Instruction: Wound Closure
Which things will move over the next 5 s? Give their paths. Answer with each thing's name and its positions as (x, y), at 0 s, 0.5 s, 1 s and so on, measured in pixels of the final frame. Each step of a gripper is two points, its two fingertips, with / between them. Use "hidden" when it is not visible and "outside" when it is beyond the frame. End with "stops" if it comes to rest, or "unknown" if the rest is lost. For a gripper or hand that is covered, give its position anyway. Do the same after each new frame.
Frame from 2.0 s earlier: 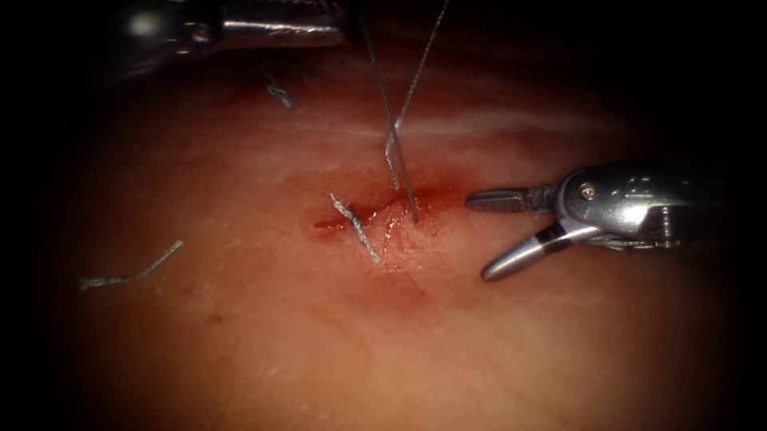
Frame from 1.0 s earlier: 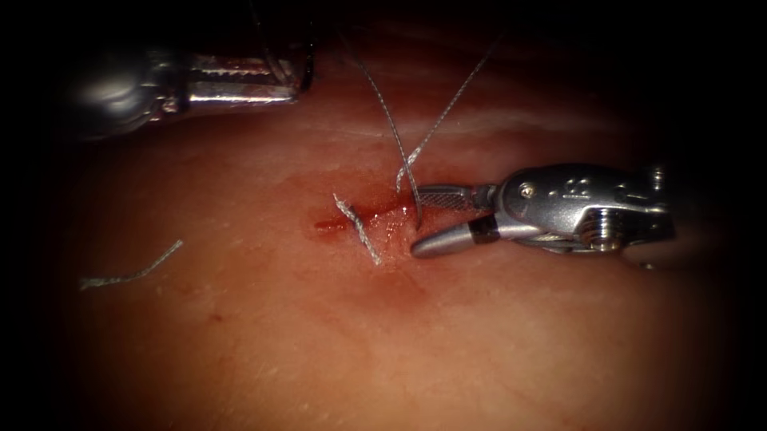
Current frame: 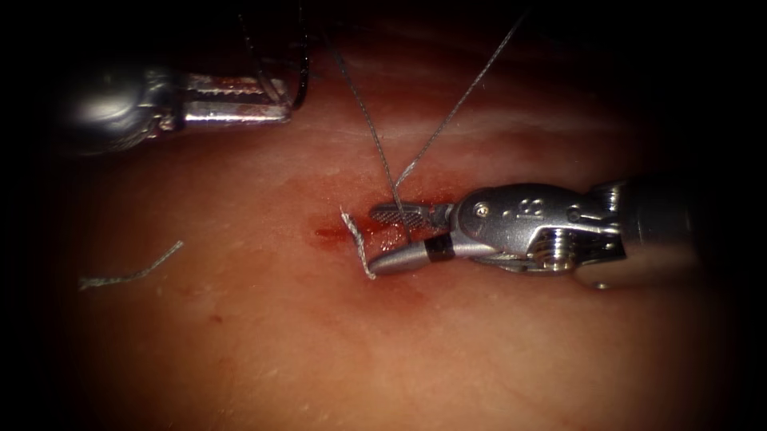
curved suture needle: (278, 67) (277, 67) (280, 71) (296, 113) (244, 98) (203, 87) (204, 90) (209, 102) (220, 151) (202, 241) (177, 341)
long grey suture thread: (406, 113) (405, 115) (401, 120) (380, 133) (373, 120) (367, 109) (369, 111) (375, 118) (395, 119) (367, 135) (326, 153)
left gripper: (284, 87)/(289, 114) (284, 86)/(288, 113) (289, 93)/(294, 121) (303, 148)/(308, 175) (249, 128)/(253, 154) (205, 112)/(209, 137) (207, 117)/(211, 142) (212, 130)/(216, 155) (217, 185)/(217, 212) outside outside
right gripper: (370, 213)/(369, 267) (392, 221)/(392, 232) (415, 223)/(413, 233) (393, 249)/(393, 265) (416, 210)/(412, 259) (426, 185)/(419, 248) (393, 215)/(392, 227) (414, 241)/(413, 263) (443, 230)/(440, 302) (473, 231)/(472, 314) (503, 236)/(505, 318)

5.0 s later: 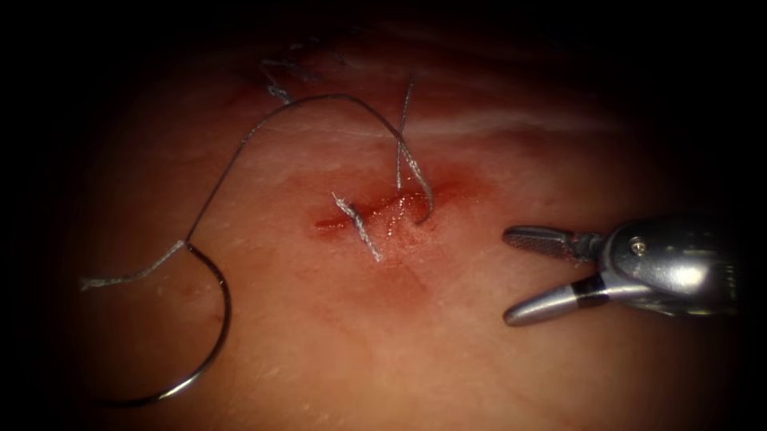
curved suture needle: (177, 341) (177, 341) (177, 341) (137, 281) (110, 199) (171, 219) (224, 235) (215, 244) (209, 211) (227, 173) (247, 191)
long grey suture thread: (326, 153) (326, 153) (326, 156) (330, 148) (338, 128) (392, 131) (410, 156) (408, 156) (400, 148) (402, 143) (409, 151)
left gripper: outside (194, 175)/(224, 233) (235, 248)/(236, 255) (208, 208)/(209, 215) (194, 127)/(198, 136) (291, 119)/(295, 127) (349, 157)/(352, 166) (354, 156)/(357, 166) (356, 120)/(358, 129) (364, 90)/(366, 100) (373, 118)/(374, 126)
right gripper: (503, 236)/(505, 318) (473, 243)/(472, 326) (469, 248)/(467, 329) (489, 231)/(489, 314) (550, 148)/(546, 226) (430, 113)/(428, 122) (379, 126)/(376, 138) (368, 104)/(361, 153) (360, 107)/(347, 182) (359, 126)/(345, 202) (362, 129)/(353, 199)

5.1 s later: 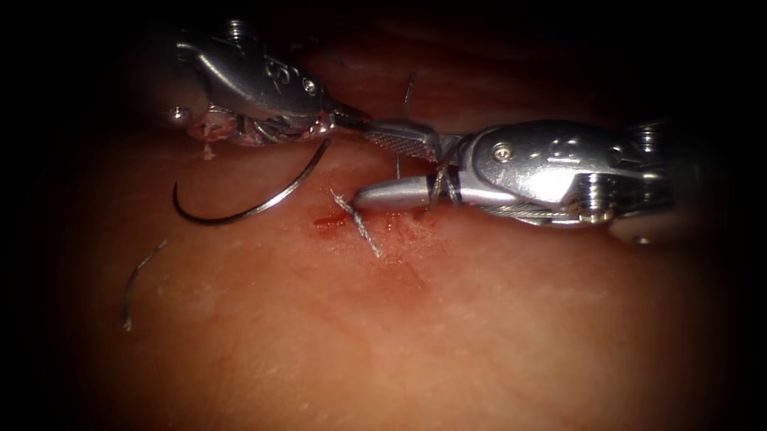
curved suture needle: (251, 195) (244, 220) (248, 243) (266, 279) (267, 277) (264, 272) (264, 271) (261, 271) (257, 271) (246, 265) (204, 206)
long grey suture thread: (410, 152) (423, 152) (429, 158) (431, 165) (420, 166) (410, 168) (409, 166) (407, 170) (405, 170) (405, 169) (398, 162)
short grey thread scrap: (137, 283) (137, 283) (137, 283) (137, 283) (137, 283) (137, 283) (137, 283) (137, 283) (137, 283) (138, 280) (131, 237)
left gripper: (375, 123)/(375, 132) (375, 152)/(374, 162) (386, 177)/(387, 188) (411, 209)/(411, 218) (413, 208)/(413, 217) (410, 207)/(409, 215) (410, 207)/(409, 215) (407, 210)/(406, 218) (403, 209)/(403, 218) (391, 201)/(391, 211) (333, 142)/(333, 153)
right gripper: (363, 129)/(355, 199) (385, 107)/(372, 162) (395, 108)/(380, 145) (420, 102)/(393, 150) (409, 105)/(376, 154) (387, 116)/(357, 163) (391, 114)/(358, 157) (366, 131)/(350, 162) (356, 135)/(347, 154) (355, 141)/(353, 150) (388, 165)/(387, 176)

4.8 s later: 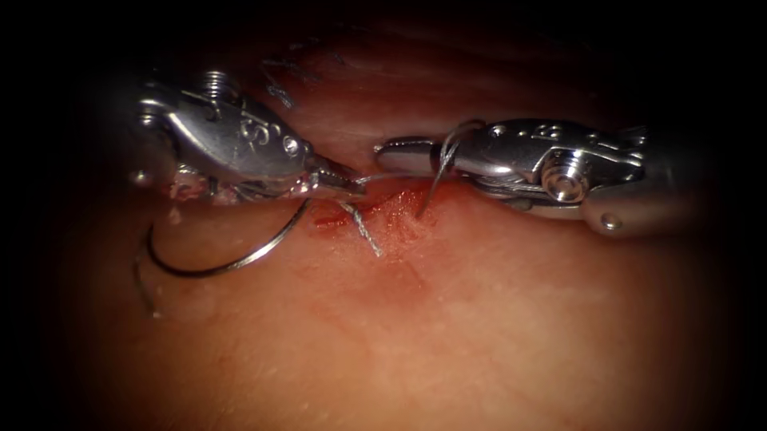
curved suture needle: (226, 250) (171, 140) (188, 85) (186, 42) hidden hidden hidden hidden hidden hidden (177, 81)
long grey suture thread: (413, 166) (374, 156) (382, 146) (381, 143) (382, 144) (383, 145) (383, 147) (380, 150) (379, 154) (386, 153) (394, 151)
short grey thread scrap: (144, 274) (113, 181) (101, 166) stops
left gripper: (364, 180)/(364, 192) (285, 86)/(285, 95) (298, 56)/(297, 65) outside outside outside outside outside outside outside (290, 13)/(289, 22)
right gripper: (378, 147)/(376, 158) (404, 193)/(403, 202) (406, 200)/(404, 210) (418, 218)/(417, 228) (425, 232)/(423, 242) (431, 245)/(429, 256) (435, 258)/(432, 269) (426, 270)/(423, 281) (422, 277)/(418, 295) (446, 244)/(440, 291) (470, 211)/(462, 287)

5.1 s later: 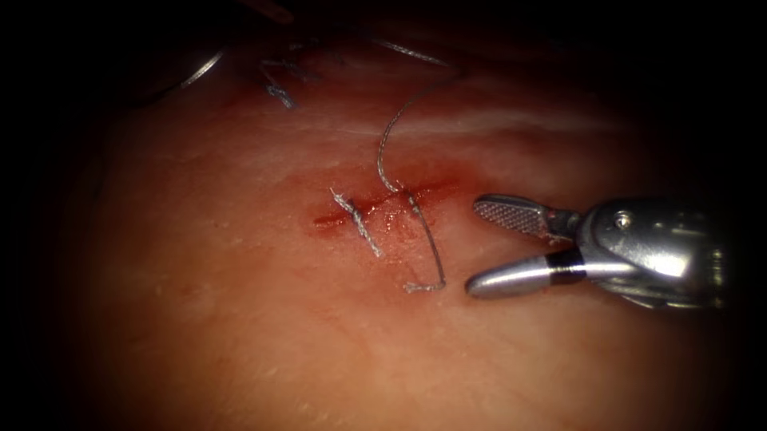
curved suture needle: (177, 81) (195, 165) (212, 232) (231, 229) (250, 226) (263, 226) (251, 234) (232, 259) (225, 323) (296, 421) hidden
long grey suture thread: (395, 151) (400, 175) (405, 195) (410, 200) (415, 204) (419, 211) (418, 226) (409, 228) (396, 225) (414, 266) (410, 274)
left gripper: (290, 13)/(289, 22) (316, 98)/(315, 107) (341, 166)/(339, 176) (359, 166)/(356, 177) (378, 166)/(372, 179) (391, 168)/(384, 182) (380, 178)/(376, 192) (366, 207)/(362, 221) (354, 282)/(351, 295) (374, 388)/(372, 403) outside
right gripper: (475, 205)/(466, 286) (414, 158)/(409, 200) (367, 124)/(367, 139) (372, 147)/(385, 176) (378, 169)/(404, 213) (383, 198)/(420, 253) (385, 253)/(429, 305) (394, 266)/(429, 303) (405, 213)/(413, 224) (387, 158)/(394, 169) (373, 153)/(381, 164)

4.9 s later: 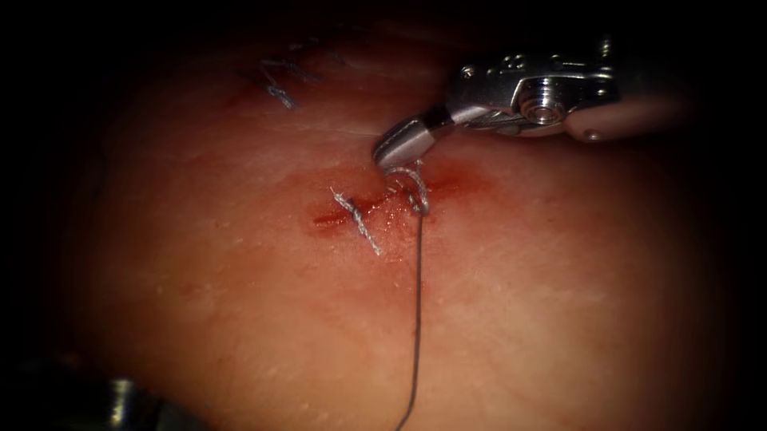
curved suture needle: hidden hidden hidden hidden hidden hidden hidden (117, 267) (169, 207) (195, 205) (230, 236)
long grey suture thread: (411, 274) (406, 274) (396, 276) (389, 278) (394, 277) (417, 269) (374, 202) (332, 134) (368, 115) (390, 135) (410, 153)
left gripper: outside outside outside outside outside outside outside (229, 180)/(235, 199) (298, 130)/(301, 143) (327, 142)/(329, 152) (363, 185)/(364, 194)
right gripper: (375, 158)/(383, 169) (364, 134)/(369, 145) (355, 135)/(360, 146) (348, 134)/(353, 145) (352, 131)/(357, 141) (386, 97)/(395, 160) (385, 84)/(386, 133) (385, 71)/(378, 107) (346, 100)/(342, 126) (350, 137)/(349, 156) (377, 117)/(362, 156)

